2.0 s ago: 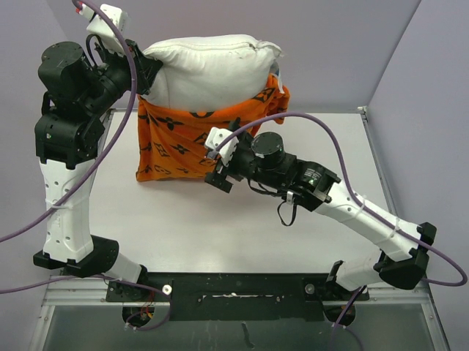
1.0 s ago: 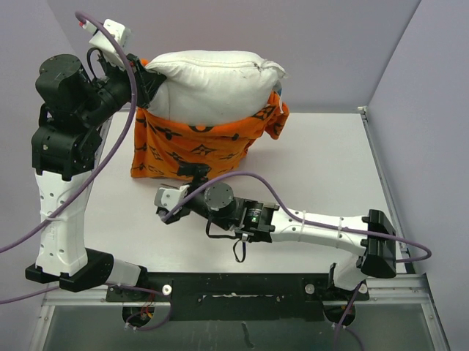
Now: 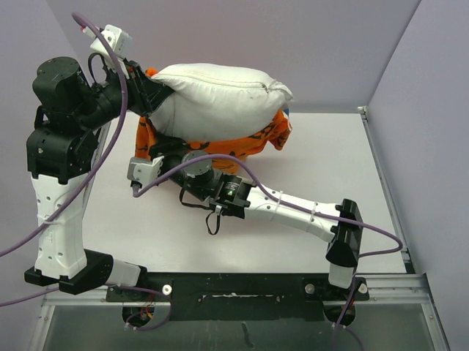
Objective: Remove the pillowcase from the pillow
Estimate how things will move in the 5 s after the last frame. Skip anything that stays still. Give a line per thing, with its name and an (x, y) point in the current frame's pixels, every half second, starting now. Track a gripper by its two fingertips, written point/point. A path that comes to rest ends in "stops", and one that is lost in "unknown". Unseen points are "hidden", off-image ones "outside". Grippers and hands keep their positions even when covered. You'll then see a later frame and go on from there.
white pillow: (214, 113) (209, 115) (203, 119) (194, 104) (192, 130) (195, 136) (200, 137) (193, 118) (203, 98) (205, 98) (206, 88)
orange patterned pillowcase: (207, 146) (202, 157) (197, 167) (190, 166) (181, 191) (176, 200) (170, 203) (173, 194) (185, 179) (179, 173) (180, 162)
robot's left gripper: (171, 86)/(173, 87) (168, 81)/(170, 82) (161, 81)/(162, 82) (150, 72)/(151, 73) (154, 81)/(155, 82) (155, 83)/(156, 84) (157, 86)/(159, 87) (144, 56)/(146, 57) (158, 15)/(160, 16) (156, 10)/(158, 11) (158, 14)/(159, 16)
robot's right gripper: (151, 148)/(153, 137) (166, 173)/(166, 173) (171, 207)/(176, 195) (205, 162)/(224, 146) (252, 127)/(271, 125) (237, 139)/(243, 139) (230, 190)/(233, 191) (244, 151)/(263, 153) (288, 153)/(310, 151) (259, 202)/(279, 189) (243, 204)/(259, 186)

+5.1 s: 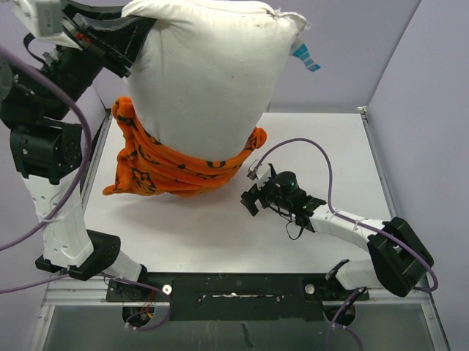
white pillow: (207, 86) (211, 94) (205, 97) (201, 97) (195, 94) (191, 86) (211, 79) (217, 89) (204, 79) (156, 80) (158, 80)
orange patterned pillowcase: (180, 161) (186, 177) (168, 180) (170, 181) (171, 179) (184, 173) (225, 158) (240, 168) (230, 155) (180, 141) (181, 142)
robot's left gripper: (151, 8)/(153, 10) (137, 5)/(139, 7) (122, 0)/(125, 3) outside outside outside outside (150, 37)/(152, 38) (131, 13)/(132, 14) (91, 25)/(93, 25) (97, 33)/(99, 33)
robot's right gripper: (241, 200)/(257, 183) (240, 193)/(251, 176) (225, 195)/(235, 178) (224, 190)/(232, 176) (227, 189)/(227, 189) (256, 185)/(256, 185) (302, 191)/(302, 191) (317, 198)/(317, 198) (324, 178)/(330, 180) (254, 177)/(279, 169) (182, 215)/(202, 198)

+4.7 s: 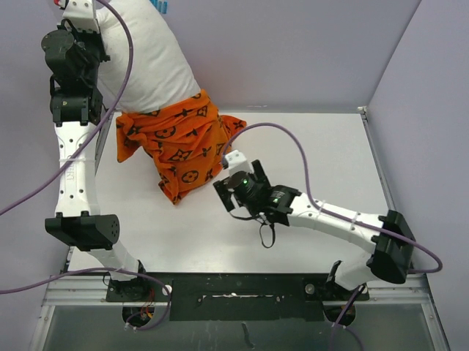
white pillow: (158, 80) (158, 79) (159, 79) (162, 79) (160, 80) (153, 90) (146, 102) (142, 102) (144, 100) (149, 97) (149, 97)
orange patterned pillowcase: (182, 142) (181, 142) (181, 142) (182, 142) (186, 144) (197, 155) (213, 168) (207, 178) (191, 193) (193, 197) (193, 197)
robot's left gripper: (93, 27)/(95, 27) (98, 33)/(100, 33) (98, 32)/(100, 32) (104, 32)/(106, 32) (106, 32)/(108, 32) (97, 20)/(99, 20) (72, 25)/(74, 25) (68, 21)/(70, 22) (85, 28)/(86, 28) (94, 26)/(96, 27) (95, 26)/(96, 26)
robot's right gripper: (228, 194)/(252, 181) (174, 216)/(194, 200) (176, 198)/(195, 188) (169, 200)/(188, 193) (178, 191)/(180, 190) (234, 206)/(234, 206) (287, 230)/(287, 230) (304, 227)/(304, 227) (235, 223)/(251, 207) (238, 172)/(251, 161) (226, 161)/(236, 148)

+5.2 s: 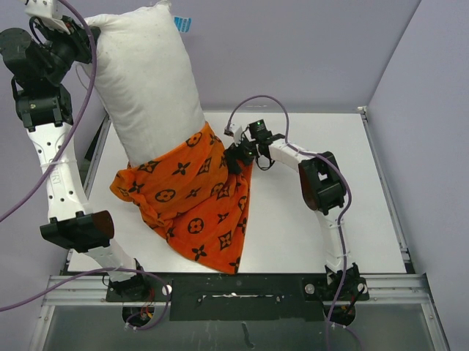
white pillow: (149, 97) (148, 96) (164, 88) (154, 77) (151, 91) (196, 94) (214, 110) (191, 137) (196, 158) stops
orange patterned pillowcase: (193, 197) (193, 197) (239, 182) (271, 191) (282, 200) (283, 200) (285, 207) (294, 206) (311, 206) stops
robot's left gripper: (95, 26)/(97, 26) (93, 26)/(95, 27) (82, 30)/(84, 30) (54, 12)/(56, 12) (46, 20)/(48, 20) (158, 29)/(160, 29) (138, 46)/(139, 47) (118, 97)/(119, 98) (128, 137)/(152, 142) (149, 185)/(169, 185) (149, 189)/(170, 192)
robot's right gripper: (227, 171)/(236, 159) (238, 168)/(238, 168) (312, 175)/(312, 175) (354, 192)/(354, 193) (360, 195)/(361, 195) (357, 167)/(366, 172) (310, 161)/(322, 163) (287, 191)/(307, 191) (308, 180)/(335, 183) (329, 197)/(356, 204) (330, 197)/(354, 203)

